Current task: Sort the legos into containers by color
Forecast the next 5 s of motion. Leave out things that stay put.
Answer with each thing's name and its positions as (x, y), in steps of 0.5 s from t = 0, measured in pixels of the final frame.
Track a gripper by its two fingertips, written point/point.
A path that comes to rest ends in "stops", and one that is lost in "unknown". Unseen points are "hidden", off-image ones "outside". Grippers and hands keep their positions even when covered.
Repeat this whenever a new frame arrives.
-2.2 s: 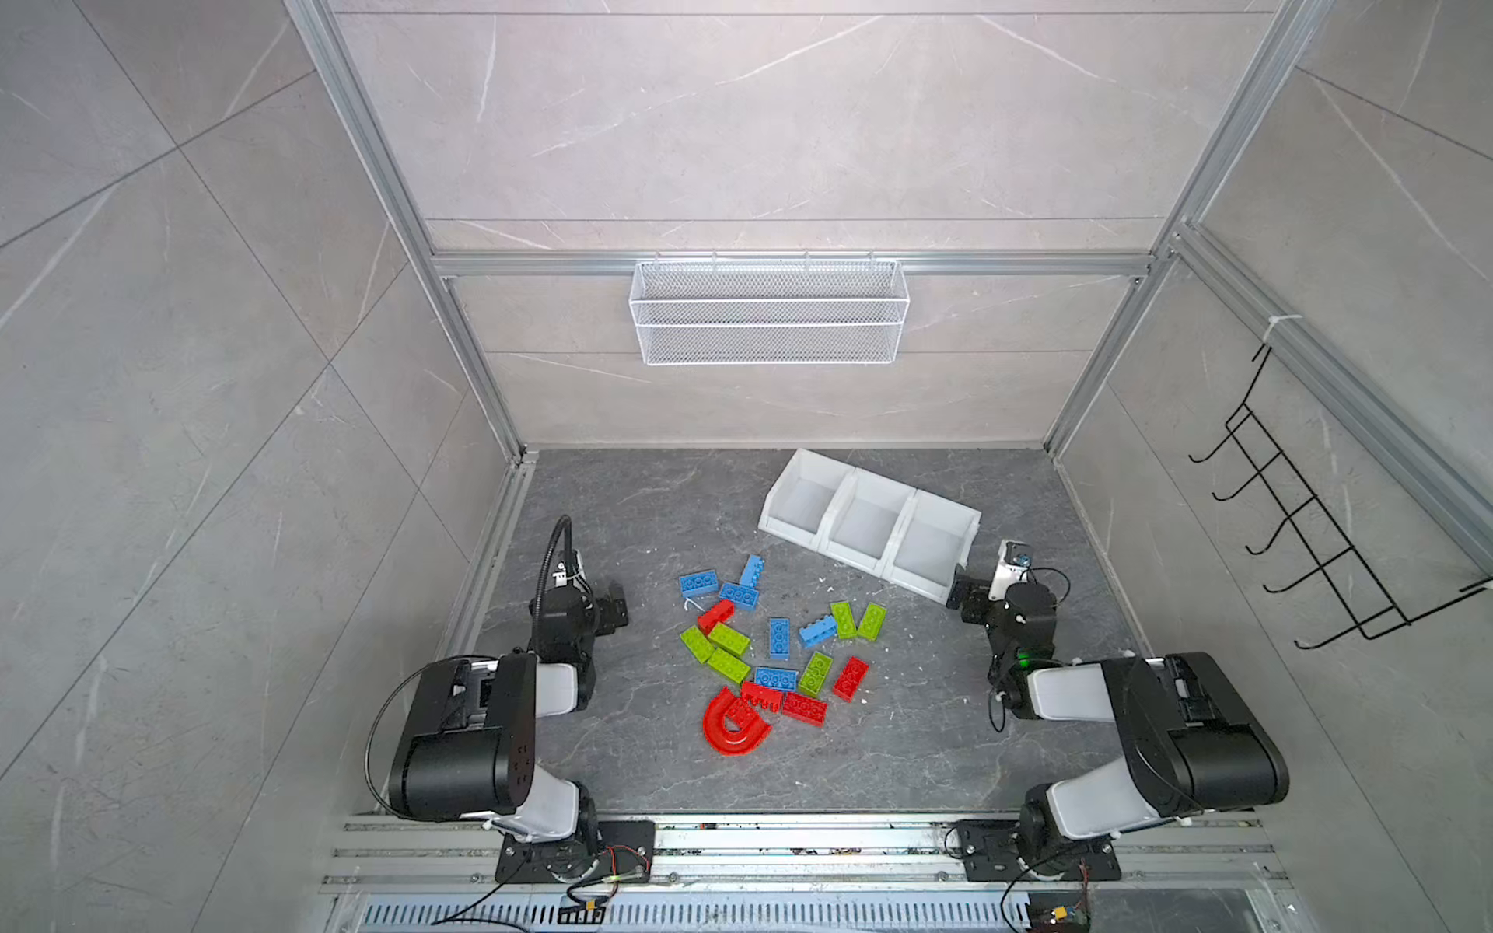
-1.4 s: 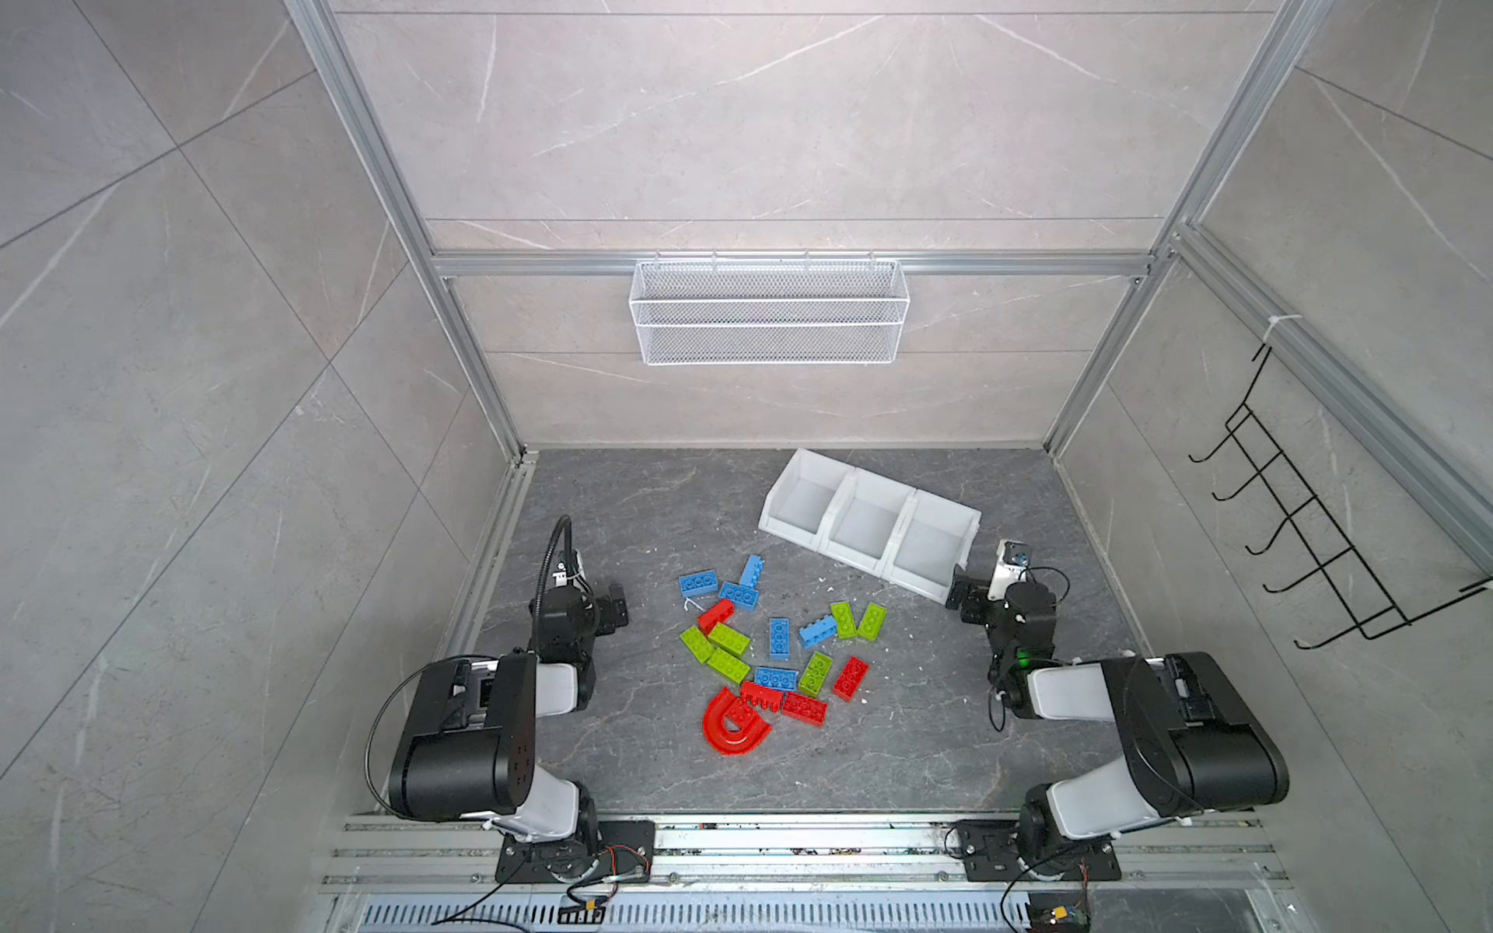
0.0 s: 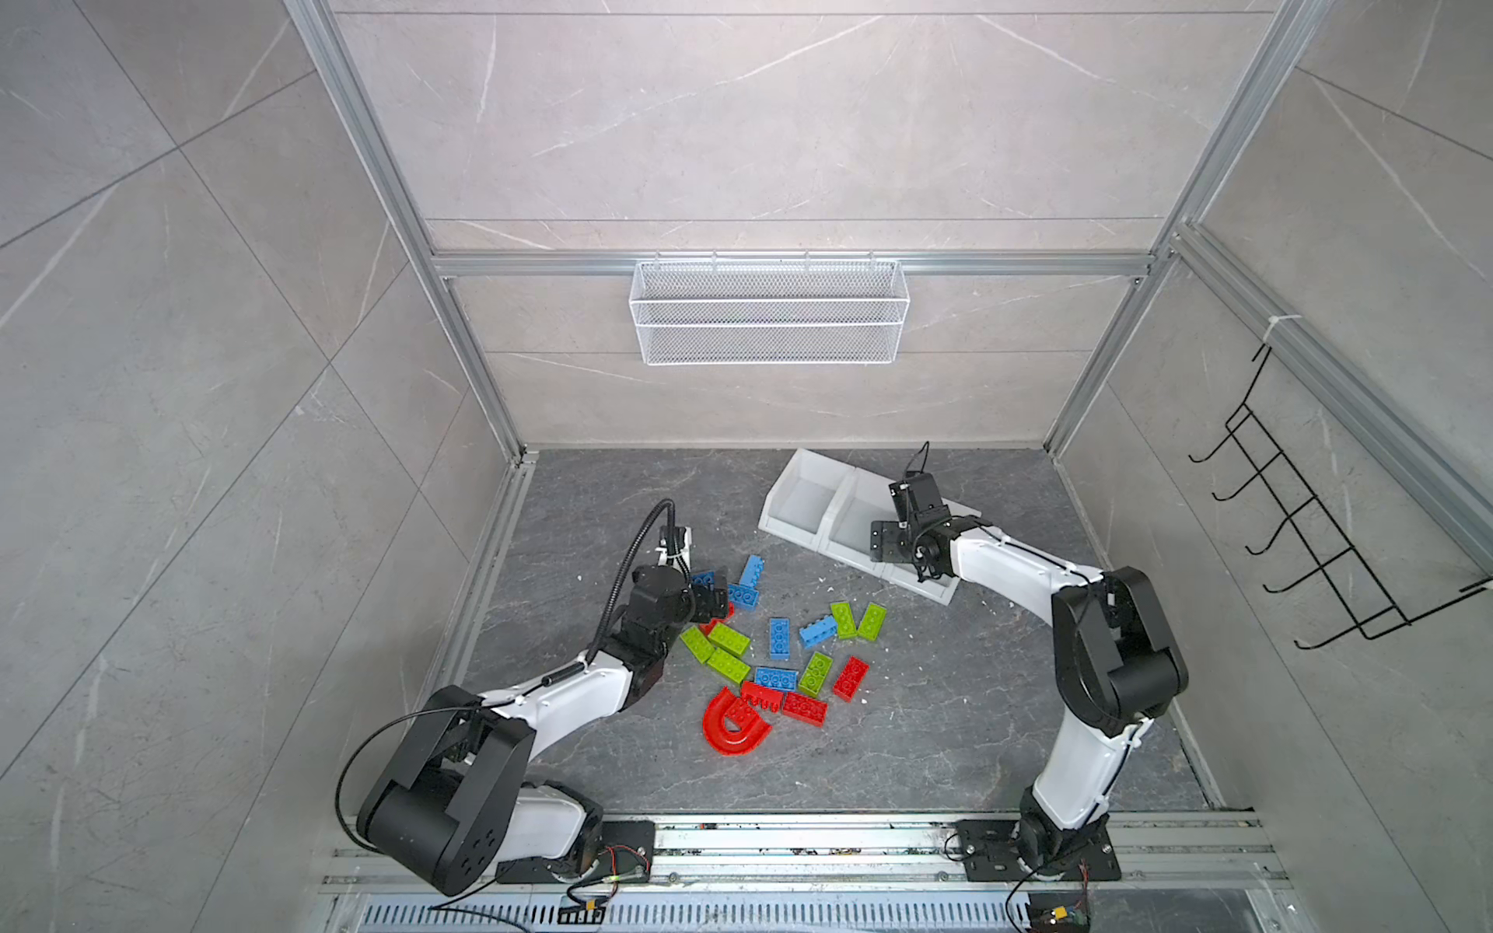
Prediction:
green lego brick: (870, 623) (870, 623) (870, 623) (870, 623) (870, 623) (870, 623) (870, 623) (870, 623) hidden hidden (959, 547)
robot's right gripper: (879, 541)/(927, 543) (869, 534)/(902, 534) (882, 537)/(903, 534) (903, 541)/(920, 537) (897, 539)/(930, 535) (873, 593)/(908, 593) (862, 617)/(897, 617) (861, 621)/(891, 621) (887, 617)/(905, 617) (935, 540)/(953, 543) (953, 542)/(971, 546)

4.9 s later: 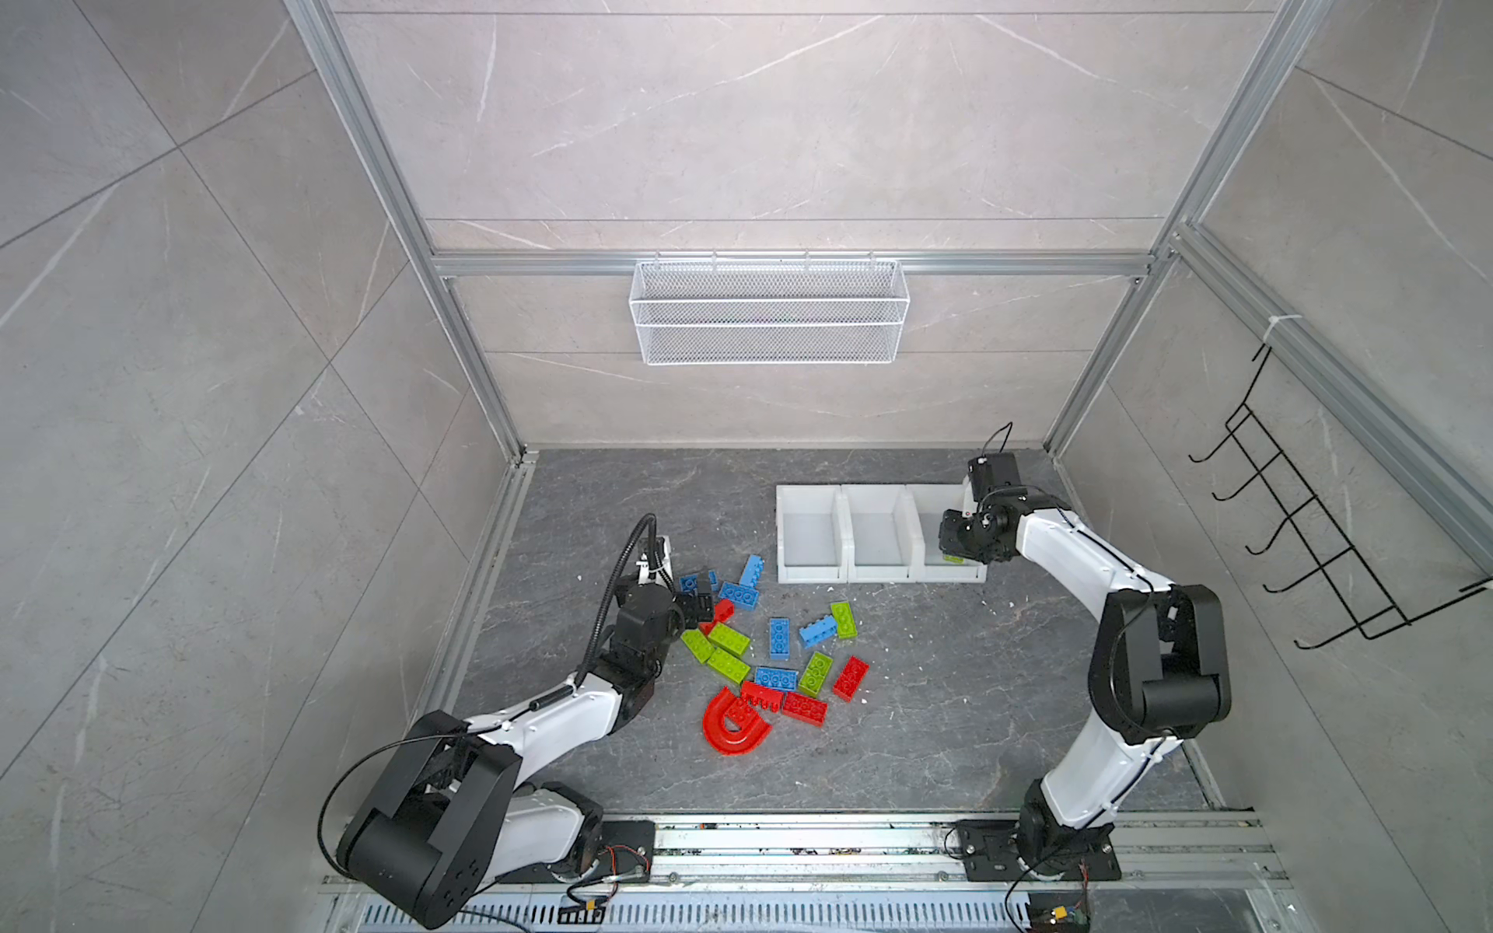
green lego brick: (844, 620) (844, 620) (844, 620) (844, 620) (844, 620) (844, 620) hidden (938, 555) (975, 531) (964, 536) (946, 546)
robot's right gripper: (945, 542)/(962, 546) (957, 533)/(975, 537) (951, 529)/(983, 535) (877, 568)/(910, 565) (840, 650)/(872, 638) (838, 639)/(867, 629) (851, 622)/(869, 618) (918, 572)/(936, 574) (965, 538)/(982, 543) (954, 542)/(971, 547) (938, 540)/(967, 549)

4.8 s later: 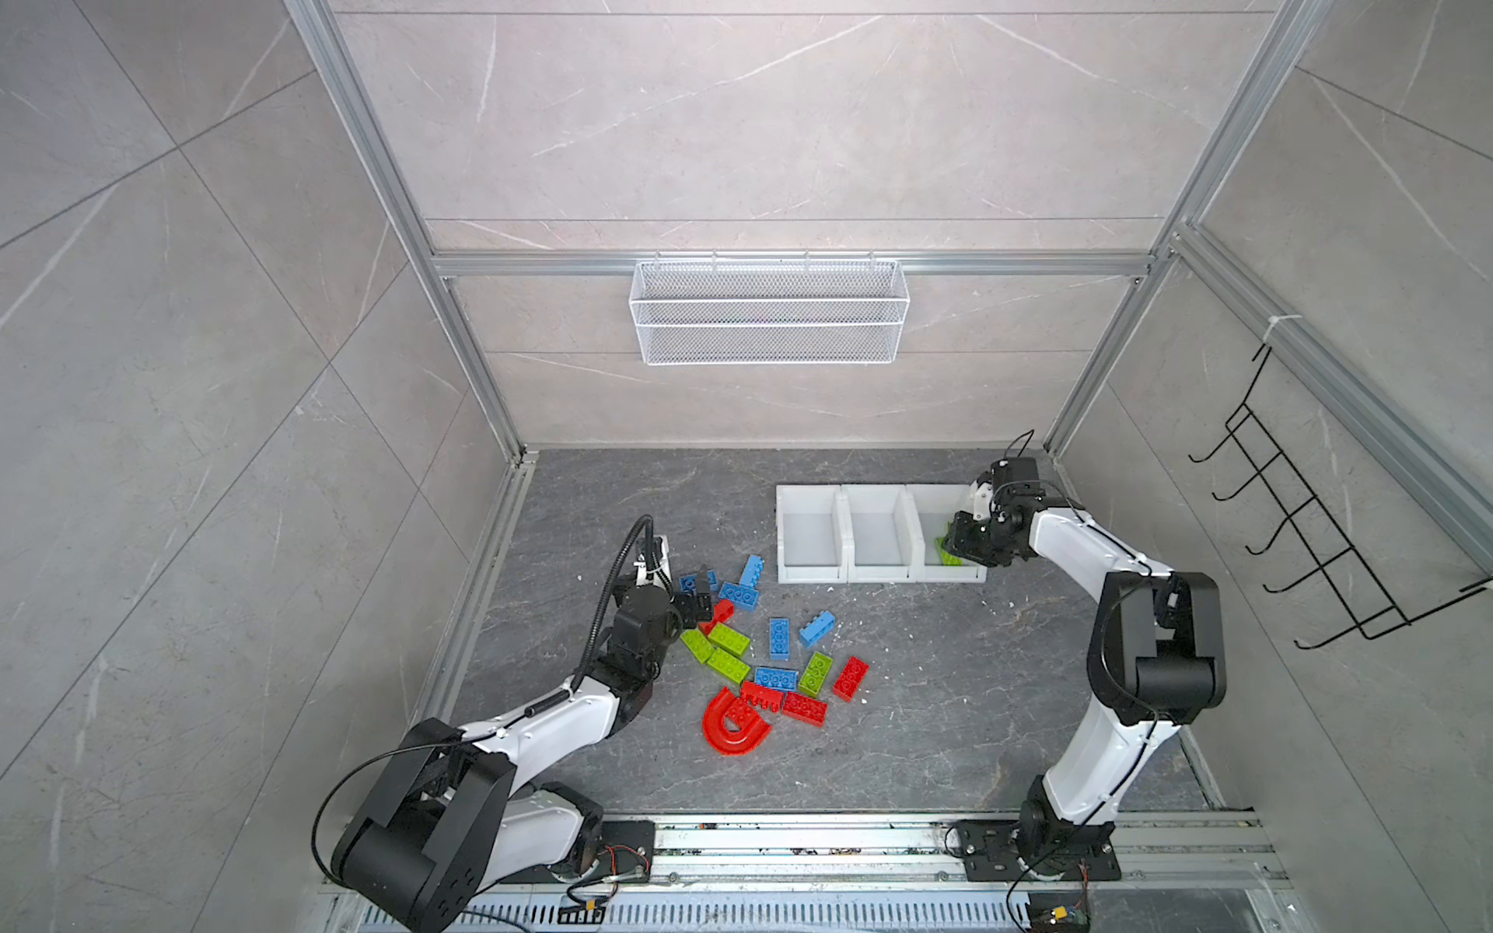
robot's right gripper: (943, 545)/(962, 551) (944, 535)/(978, 545) (838, 613)/(878, 606) (803, 633)/(845, 614) (799, 636)/(839, 608) (805, 644)/(842, 618) (800, 637)/(828, 616) (819, 613)/(851, 598) (861, 518)/(895, 516) (864, 529)/(899, 529) (870, 540)/(913, 540)

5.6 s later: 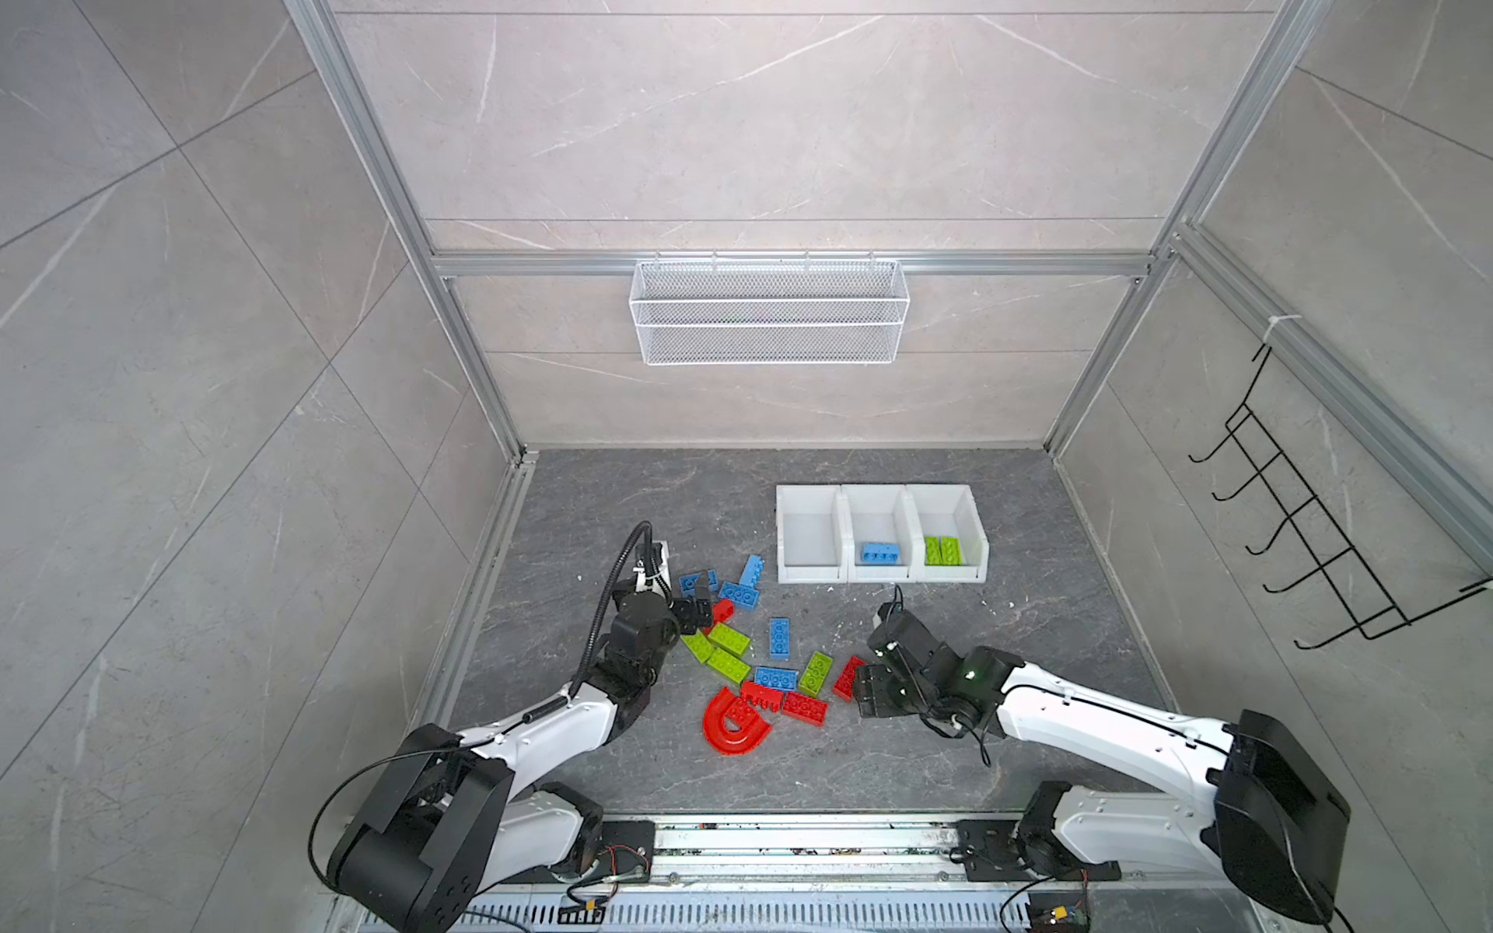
red lego brick: (849, 676) hidden hidden hidden (837, 618) (809, 613) (802, 611) hidden hidden hidden hidden
robot's right gripper: (855, 689)/(898, 685) (832, 689)/(875, 684) (824, 681)/(865, 674) (847, 683)/(874, 677) (846, 648)/(865, 644) (819, 541)/(838, 538) (799, 605)/(842, 595) (788, 629)/(829, 622) (779, 616)/(818, 610) (782, 609)/(815, 604) (803, 615)/(821, 612)

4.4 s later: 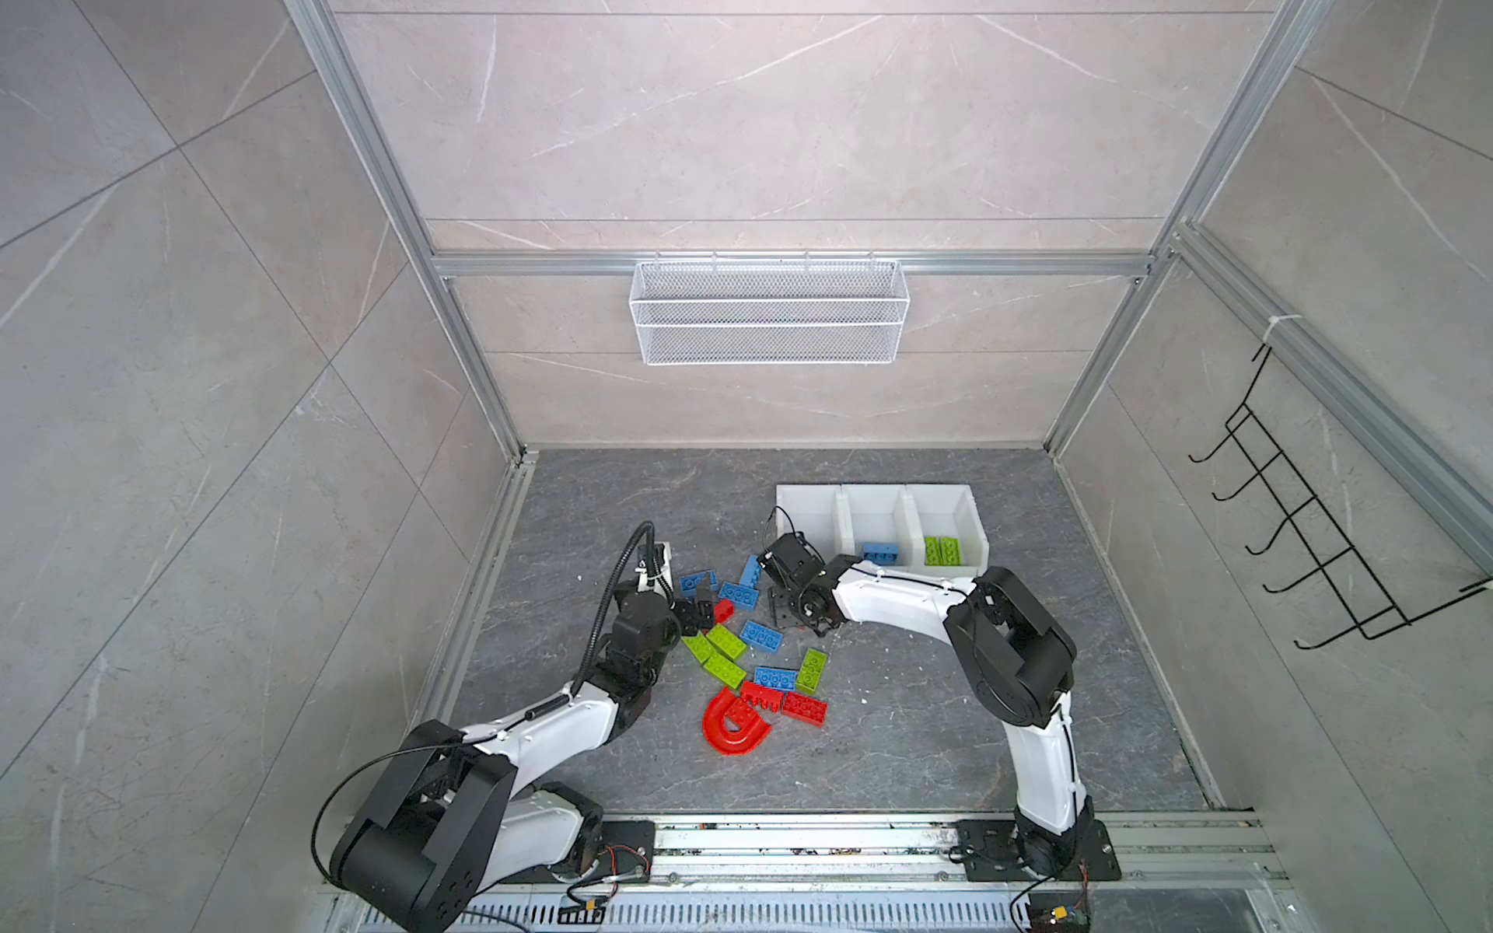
red lego brick: hidden hidden (824, 520) hidden (814, 550) stops
robot's right gripper: (780, 610)/(816, 604) (801, 616)/(820, 612) (809, 559)/(828, 556) (805, 528)/(822, 526) (796, 539)/(828, 533) (803, 618)/(842, 608) (801, 669)/(833, 662) (815, 674)/(847, 666) (829, 665)/(870, 659) (792, 682)/(828, 675) (838, 668)/(879, 663)

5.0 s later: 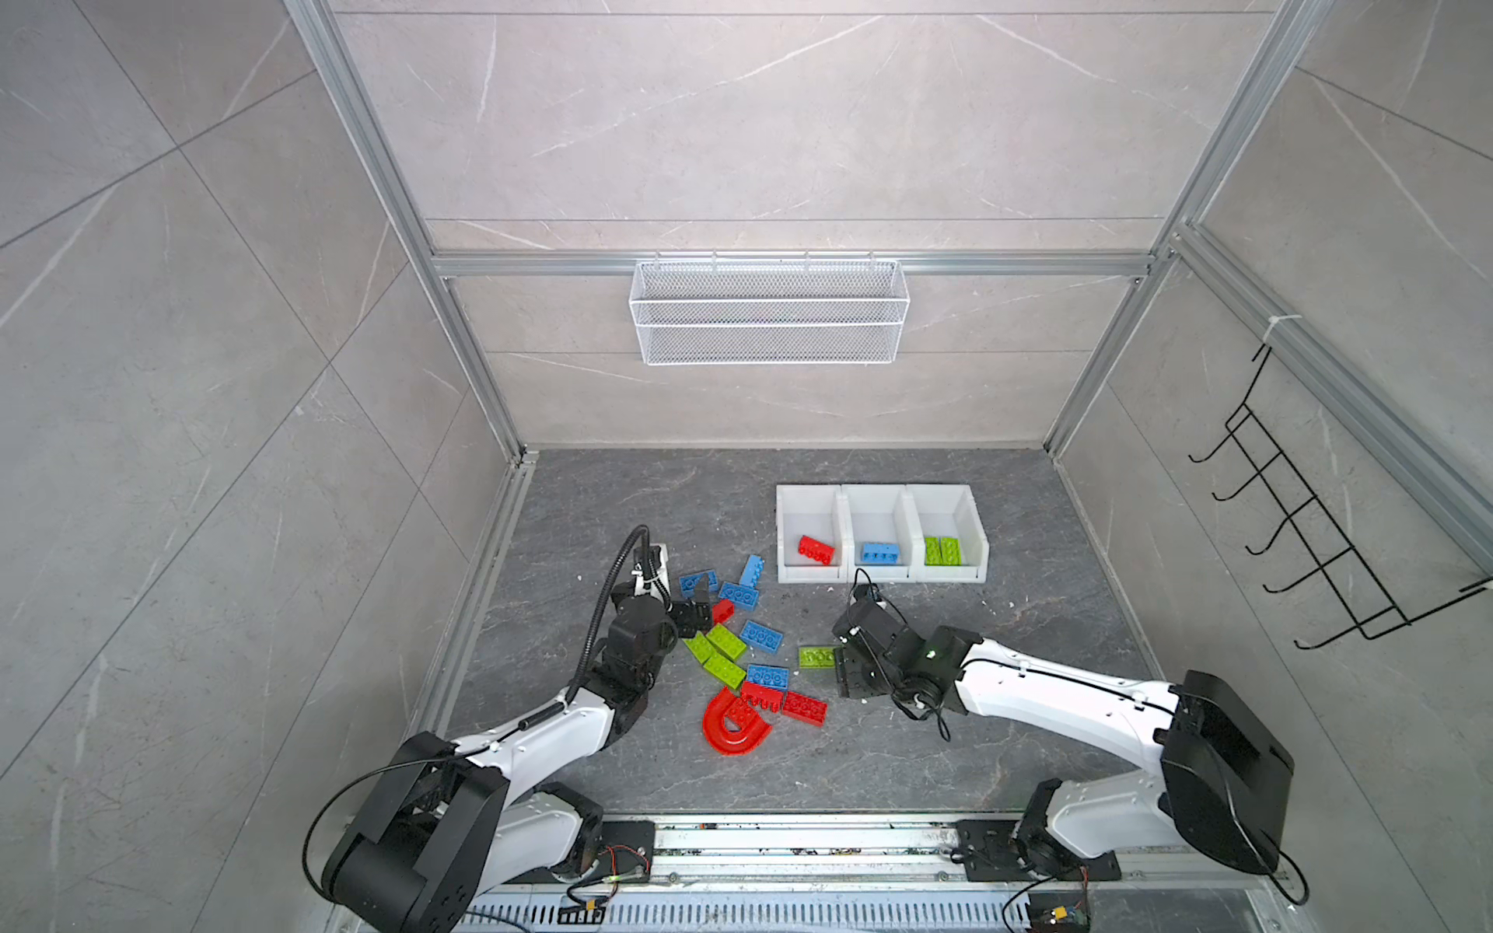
green lego brick: (819, 658) (819, 655) (819, 653) (821, 652) (829, 646) (849, 629) (891, 585) (940, 534) (942, 536) hidden (938, 541)
robot's right gripper: (838, 668)/(879, 663) (794, 651)/(833, 627) (794, 654)/(824, 620) (800, 663)/(825, 630) (812, 646)/(831, 629) (828, 635)/(843, 627) (884, 558)/(902, 557) (927, 515)/(944, 517) (931, 520)/(958, 526) (862, 560)/(899, 555) (780, 738)/(811, 700)

